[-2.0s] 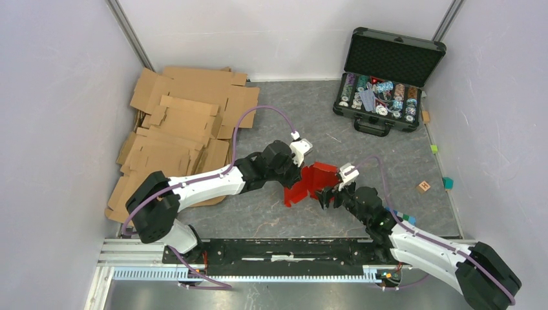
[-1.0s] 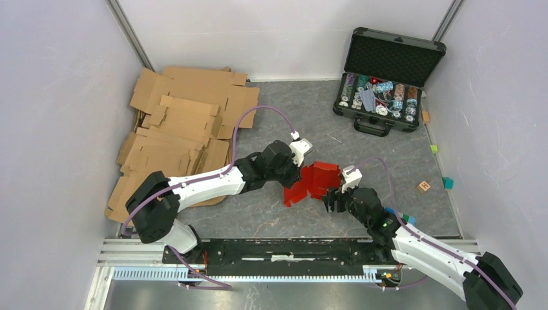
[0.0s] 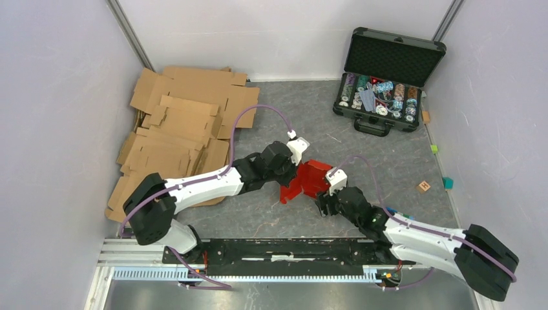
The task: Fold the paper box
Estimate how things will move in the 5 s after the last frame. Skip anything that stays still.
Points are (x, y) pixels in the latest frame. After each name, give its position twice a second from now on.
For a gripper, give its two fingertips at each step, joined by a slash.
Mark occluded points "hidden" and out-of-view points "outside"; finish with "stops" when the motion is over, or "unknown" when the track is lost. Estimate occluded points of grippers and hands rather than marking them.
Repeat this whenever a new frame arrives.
red paper box: (307, 181) (295, 167) (292, 152) (293, 150) (294, 148) (294, 148) (292, 150) (289, 155) stops
robot's left gripper: (296, 174)/(296, 174) (281, 162)/(281, 162) (278, 147)/(278, 147) (279, 148)/(279, 148) (283, 149)/(283, 149) (280, 154)/(280, 154) (278, 158)/(278, 158) (274, 164)/(274, 164) stops
robot's right gripper: (315, 200)/(330, 191) (302, 181)/(317, 172) (306, 165)/(324, 156) (305, 159)/(324, 150) (298, 154)/(314, 145) (298, 154)/(314, 144) (304, 153)/(320, 145) (299, 153)/(311, 144) (300, 152)/(312, 143) (300, 149)/(311, 141) (303, 147)/(303, 147)

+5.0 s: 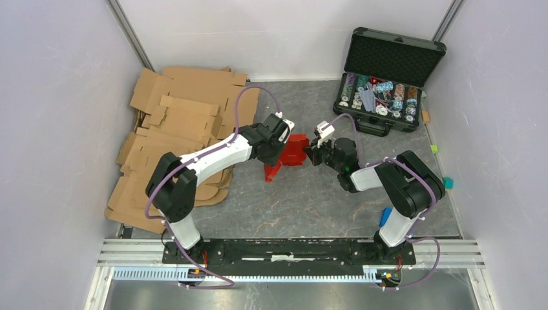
robot's left gripper: (272, 161)/(275, 163) (262, 155)/(272, 160) (264, 153)/(271, 155) (267, 153)/(267, 153) (270, 153)/(270, 153) (271, 154)/(271, 154) (274, 155)/(274, 155) stops
robot's right gripper: (303, 148)/(303, 148) (304, 149)/(304, 149) (301, 151)/(301, 151) (299, 153)/(299, 153) (294, 157)/(299, 154) (288, 167)/(301, 156) (288, 175)/(301, 162) (292, 170)/(301, 162) (294, 167)/(302, 162) (292, 168)/(306, 160) (292, 169)/(309, 160)

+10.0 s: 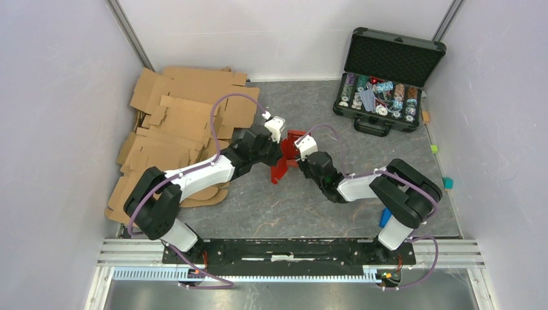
robot's right gripper: (300, 161)/(306, 157) (299, 158)/(306, 154) (300, 157)/(306, 155) (299, 158)/(306, 154) (297, 156)/(304, 154) (296, 155)/(303, 153) (297, 155)/(303, 153) (295, 155)/(302, 153) (294, 152)/(302, 150) (297, 157)/(307, 153) (299, 156)/(320, 149)

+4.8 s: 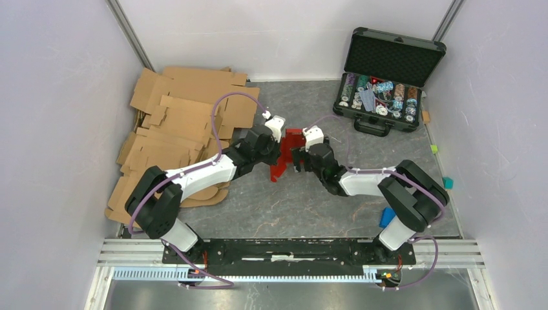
red paper box: (288, 152) (292, 149) (294, 144) (291, 136) (287, 140) (283, 147) (281, 151) (281, 153) (280, 159) (282, 166) (282, 167)
robot's left gripper: (281, 154)/(281, 154) (278, 161)/(281, 162) (272, 157)/(286, 162) (260, 157)/(276, 160) (264, 176)/(276, 177) (265, 176)/(276, 177) (256, 176)/(264, 176) (259, 163)/(266, 163) (258, 168)/(259, 168) (259, 172)/(259, 172) (256, 171)/(262, 172)
robot's right gripper: (295, 157)/(316, 150) (303, 141)/(325, 133) (300, 116)/(321, 107) (292, 99)/(309, 93) (297, 106)/(307, 103) (304, 131)/(311, 128) (315, 168)/(322, 165) (318, 165)/(327, 162) (319, 162)/(328, 159) (317, 167)/(329, 163) (318, 168)/(330, 165)

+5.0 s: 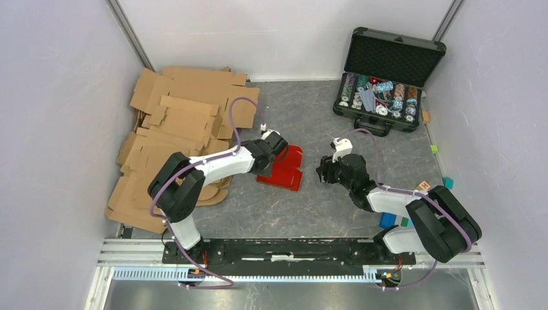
robot's right gripper: (317, 168)/(329, 165) (315, 169)/(327, 165) (313, 171)/(325, 167) (305, 175)/(319, 170) (303, 172)/(315, 167) (298, 171)/(311, 166) (305, 169)/(318, 165) (301, 169)/(312, 165) (295, 173)/(305, 169) (291, 174)/(300, 169) (300, 172)/(312, 168)

